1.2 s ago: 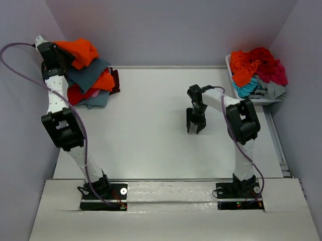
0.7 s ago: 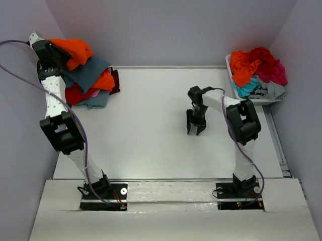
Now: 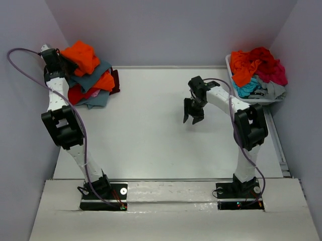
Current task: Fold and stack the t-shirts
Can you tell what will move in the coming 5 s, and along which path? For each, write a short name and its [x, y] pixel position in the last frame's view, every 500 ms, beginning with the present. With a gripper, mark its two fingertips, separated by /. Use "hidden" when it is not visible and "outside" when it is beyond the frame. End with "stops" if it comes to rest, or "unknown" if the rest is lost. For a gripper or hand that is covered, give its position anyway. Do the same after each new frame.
orange t-shirt: [80, 58] [79, 60] [79, 60] [80, 60] [80, 62] [79, 64] stops
robot's left gripper: [75, 65]/[76, 64] [74, 72]/[75, 70] [69, 62]/[70, 61] [74, 64]/[75, 63] [71, 71]/[72, 69] [69, 79]/[74, 72] [65, 84]/[76, 72] [53, 74]/[66, 60] [74, 85]/[87, 74] [86, 84]/[99, 75] [84, 86]/[96, 77]
robot's right gripper: [184, 122]/[192, 124] [178, 120]/[186, 121] [168, 102]/[175, 103] [148, 91]/[154, 93] [156, 100]/[162, 101] [180, 91]/[188, 94] [178, 95]/[186, 97] [177, 96]/[184, 98] stops

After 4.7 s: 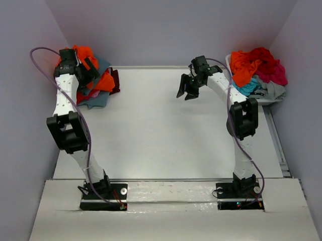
orange t-shirt: [78, 64] [78, 64] [78, 64] [76, 64] [76, 64] [76, 62] [73, 61] [69, 61] stops
robot's left gripper: [87, 87]/[100, 77] [86, 83]/[92, 79] [88, 78]/[88, 77] [78, 64]/[78, 64] [78, 66]/[78, 66] [74, 56]/[75, 55] [70, 53]/[71, 53] [65, 57]/[71, 52] [61, 53]/[73, 43] [65, 36]/[80, 28] [73, 43]/[87, 36]
robot's right gripper: [177, 97]/[184, 99] [179, 98]/[186, 100] [179, 98]/[186, 100] [180, 102]/[187, 104] [182, 107]/[189, 109] [183, 115]/[190, 116] [189, 122]/[196, 123] [193, 127]/[201, 128] [191, 131]/[199, 131] stops

